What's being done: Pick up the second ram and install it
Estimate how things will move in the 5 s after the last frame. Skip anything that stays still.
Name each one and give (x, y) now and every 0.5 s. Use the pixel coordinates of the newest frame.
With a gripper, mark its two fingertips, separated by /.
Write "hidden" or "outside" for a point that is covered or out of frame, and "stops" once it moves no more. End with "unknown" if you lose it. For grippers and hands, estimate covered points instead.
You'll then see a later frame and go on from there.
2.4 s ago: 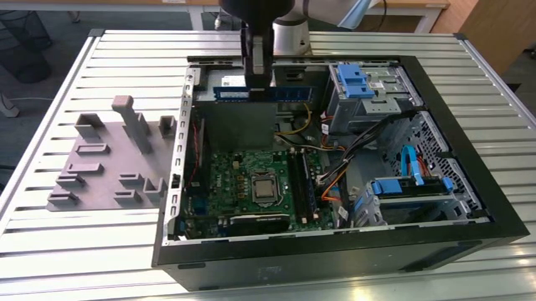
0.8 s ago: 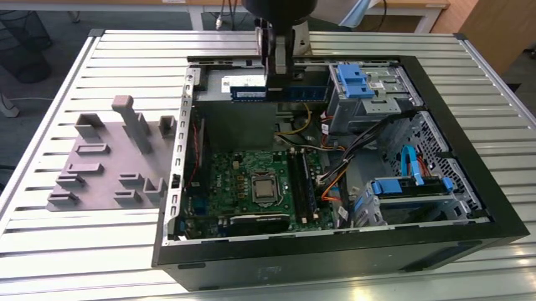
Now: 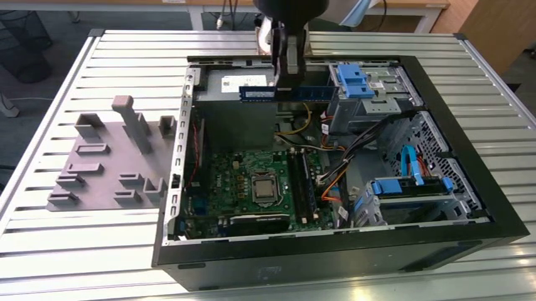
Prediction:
blue RAM stick: (288, 94) (294, 94) (299, 94) (305, 94) stops
gripper: (280, 100)/(280, 103) (285, 100)/(285, 103) (290, 100)/(290, 102) (297, 100)/(297, 102) stops

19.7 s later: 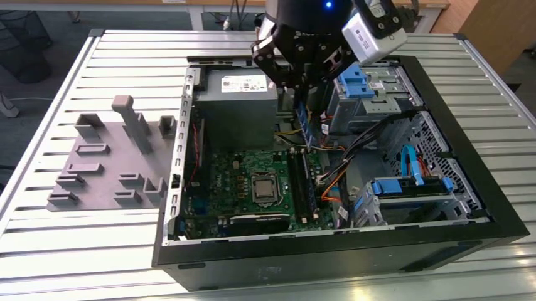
blue RAM stick: (302, 110) (302, 113) (302, 116) (302, 118) (302, 119) (302, 120) (303, 123) (304, 127) (305, 131) (306, 135) (306, 138)
gripper: (298, 109)/(295, 109) (299, 109)/(296, 110) (299, 111)/(297, 111) (299, 114)/(296, 114) (299, 115)/(296, 115) (299, 115)/(296, 115) (299, 116)/(296, 116) (299, 119)/(297, 119) (300, 123)/(298, 123) (303, 126)/(300, 127) (304, 130)/(301, 130)

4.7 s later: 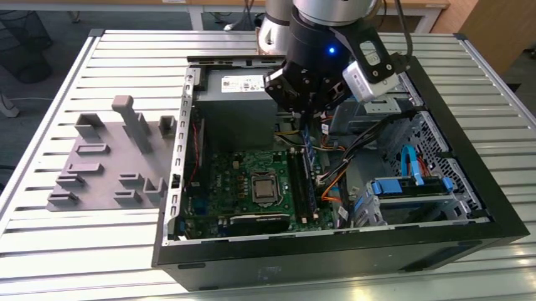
blue RAM stick: (307, 136) (306, 140) (306, 141) (306, 143) (306, 144) (305, 147) (305, 149) (305, 151) (305, 153) stops
gripper: (304, 128)/(301, 128) (304, 132)/(301, 132) (303, 135)/(301, 135) (303, 135)/(301, 135) (303, 136)/(300, 137) (302, 139)/(300, 139) (302, 141)/(300, 141) (302, 144)/(300, 144) (302, 146)/(300, 146) (303, 148)/(300, 148) (303, 150)/(300, 150)

